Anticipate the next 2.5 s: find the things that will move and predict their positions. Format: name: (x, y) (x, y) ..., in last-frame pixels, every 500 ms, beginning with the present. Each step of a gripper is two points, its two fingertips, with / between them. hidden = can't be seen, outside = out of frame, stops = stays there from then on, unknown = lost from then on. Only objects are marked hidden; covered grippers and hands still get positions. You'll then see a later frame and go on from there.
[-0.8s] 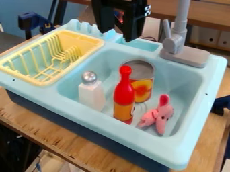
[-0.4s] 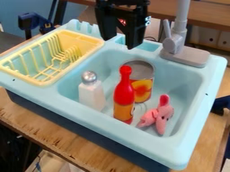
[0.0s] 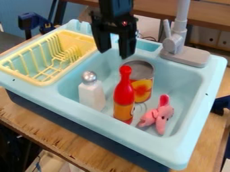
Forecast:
orange-labelled tin can: (137, 81) (137, 81) (137, 81) (140, 82) (152, 88) (164, 93)
black robot gripper: (106, 51)/(126, 58) (106, 58)/(125, 65) (108, 65)/(127, 70) (117, 71)/(136, 74) (142, 78)/(163, 77) (152, 78)/(174, 79)

